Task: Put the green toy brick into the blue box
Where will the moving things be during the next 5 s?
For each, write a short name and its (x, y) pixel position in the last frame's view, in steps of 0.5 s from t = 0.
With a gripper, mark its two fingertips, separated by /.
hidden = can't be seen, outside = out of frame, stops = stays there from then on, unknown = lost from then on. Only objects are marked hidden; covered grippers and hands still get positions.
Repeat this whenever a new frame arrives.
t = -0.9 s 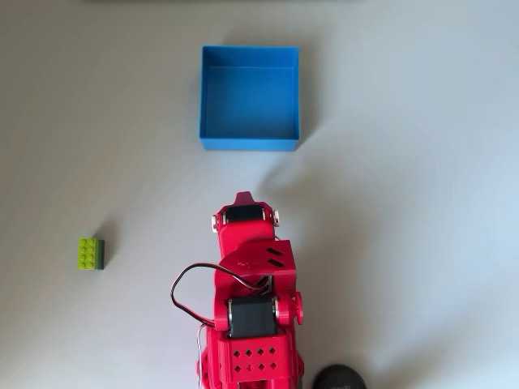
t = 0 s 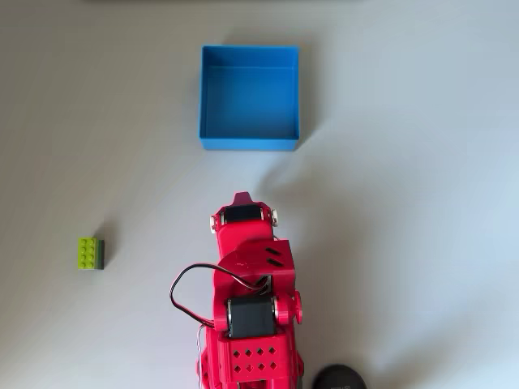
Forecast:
red robot gripper: (242, 197)/(242, 193) (228, 192)/(227, 188) (214, 187)/(212, 182) (192, 188)/(189, 182) (159, 200)/(156, 190) (128, 218)/(135, 203) (97, 236)/(114, 215) (86, 251)/(107, 224) (83, 261)/(105, 232) (89, 269)/(104, 241) (91, 264)/(98, 242)

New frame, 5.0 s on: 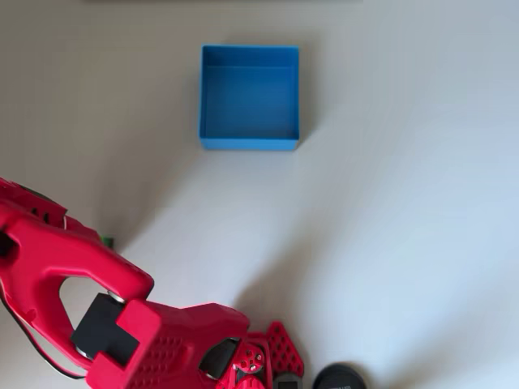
green toy brick: (99, 250) (71, 235) hidden hidden hidden hidden hidden hidden hidden hidden (233, 102)
red robot gripper: (91, 264)/(98, 242) (60, 240)/(68, 218) (63, 198)/(72, 177) (137, 156)/(143, 136) (211, 115)/(213, 94) (238, 107)/(238, 87) (237, 113)/(237, 90) (236, 113)/(236, 87) (235, 120)/(234, 93) (228, 152)/(227, 136) (224, 179)/(222, 172)

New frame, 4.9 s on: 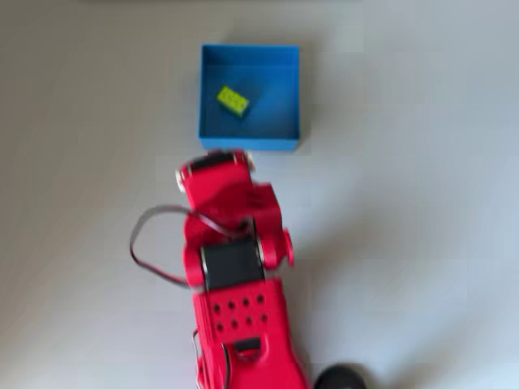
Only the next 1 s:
red robot gripper: (222, 178)/(221, 170) (229, 184)/(228, 177) (236, 189)/(235, 184)

